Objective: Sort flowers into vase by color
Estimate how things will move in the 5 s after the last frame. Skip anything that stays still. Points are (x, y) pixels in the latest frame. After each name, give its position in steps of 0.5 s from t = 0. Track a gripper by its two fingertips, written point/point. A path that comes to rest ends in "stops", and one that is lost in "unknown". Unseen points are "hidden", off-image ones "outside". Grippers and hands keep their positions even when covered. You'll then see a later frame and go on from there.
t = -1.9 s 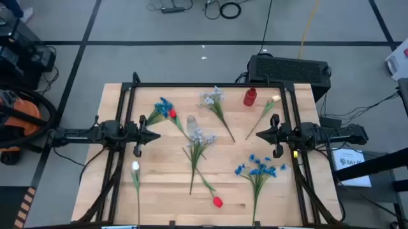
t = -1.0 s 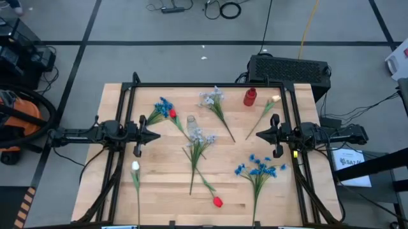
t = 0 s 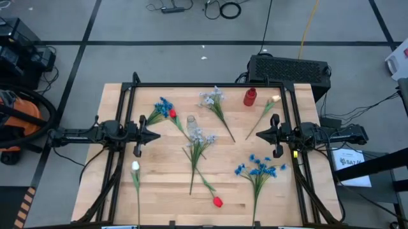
robot's right gripper: (256, 134)/(256, 134) (256, 134)/(256, 134) (256, 134)/(256, 134) (254, 125)/(254, 125) (255, 117)/(255, 117) (255, 109)/(255, 109) (248, 125)/(248, 125) (262, 163)/(262, 163) (259, 187)/(264, 186) (253, 185)/(265, 185) (248, 184)/(256, 184)

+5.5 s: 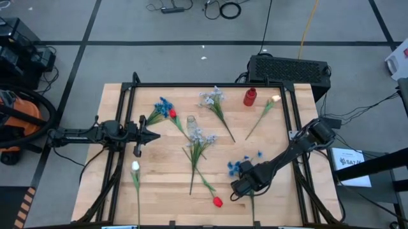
blue flower bunch: (249, 177) (240, 166) (219, 122) (198, 98) (187, 91) (187, 90) (186, 92) (184, 97) (185, 103) (193, 105) (197, 104)
robot's right gripper: (250, 185)/(251, 185) (242, 171)/(242, 171) (222, 123)/(222, 123) (193, 96)/(193, 96) (183, 98)/(183, 98) (184, 95)/(184, 95) (186, 96)/(186, 96) (182, 101)/(182, 101) (184, 107)/(185, 105) (194, 114)/(197, 107) (212, 117)/(217, 108)

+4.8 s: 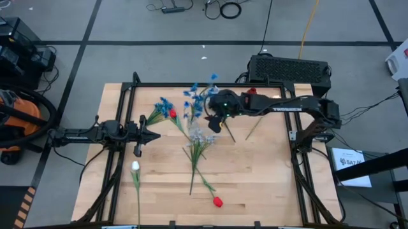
robot's left gripper: (160, 137)/(160, 137) (160, 137)/(160, 137) (160, 137)/(160, 137) (160, 134)/(160, 135) (158, 130)/(158, 130) (161, 119)/(161, 119) (159, 107)/(159, 107) (157, 114)/(160, 116) (147, 113)/(153, 119) (147, 119)/(152, 125) (149, 122)/(150, 122)
robot's right gripper: (205, 118)/(209, 108) (223, 118)/(229, 111) (241, 129)/(250, 125) (243, 146)/(254, 144) (253, 153)/(264, 151) (258, 145)/(267, 144) (261, 134)/(269, 131) (262, 133)/(269, 128) (259, 129)/(267, 127) (256, 125)/(264, 124) (255, 124)/(263, 122)

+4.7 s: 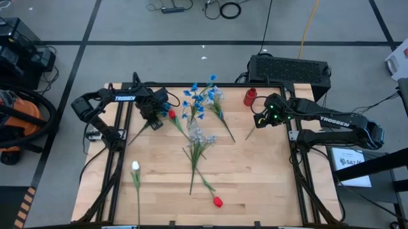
blue flower bunch: (154, 117) (153, 112) (149, 107) (145, 102) (142, 96) (143, 89) (144, 86) (153, 94) (165, 96) (173, 97) (174, 97)
red tulip: (182, 130) (184, 130) (184, 123) (185, 116) (185, 112) stops
robot's left gripper: (149, 121)/(151, 125) (150, 117)/(150, 117) (148, 100)/(149, 100) (144, 95)/(144, 95) (146, 107)/(146, 107) (155, 85)/(155, 86) (157, 95)/(157, 95) (165, 99)/(165, 99) (175, 102)/(176, 102) (180, 101)/(180, 101) (179, 101)/(180, 102)

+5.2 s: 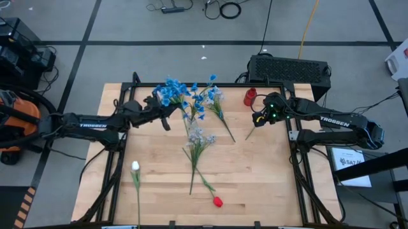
blue flower bunch: (175, 97) (183, 100) (189, 105) (188, 106) (186, 107) (184, 107) stops
white flower bunch: (216, 108) (216, 108) (216, 108) (216, 108) (216, 108) (216, 108) (217, 108) (218, 108) (229, 95) (241, 80) (250, 72)
robot's left gripper: (180, 103)/(181, 103) (187, 107)/(187, 107) (191, 113)/(191, 113) (191, 113)/(192, 117) (181, 112)/(183, 119) (165, 108)/(168, 114) (163, 111)/(166, 116) stops
robot's right gripper: (253, 121)/(261, 119) (253, 121)/(261, 119) (253, 121)/(261, 119) (253, 121)/(261, 119) (246, 115)/(254, 114) (226, 113)/(232, 109) (216, 115)/(221, 111) (221, 119)/(225, 117) (230, 110)/(231, 110) (247, 95)/(247, 95) (249, 85)/(249, 85)

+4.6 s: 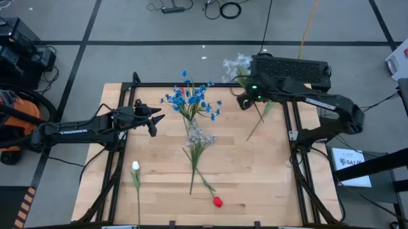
white flower bunch: (243, 78) (251, 71) (258, 64) (258, 61) (257, 66) (256, 71) (255, 73) (253, 74) stops
robot's right gripper: (248, 93)/(248, 93) (251, 84)/(251, 84) (255, 73)/(255, 73) (254, 70)/(254, 70) (253, 72)/(253, 71) (253, 80)/(253, 80) (250, 84)/(252, 83) (251, 90)/(258, 85) (265, 89)/(271, 85) (274, 105)/(279, 104) (272, 109)/(275, 109)

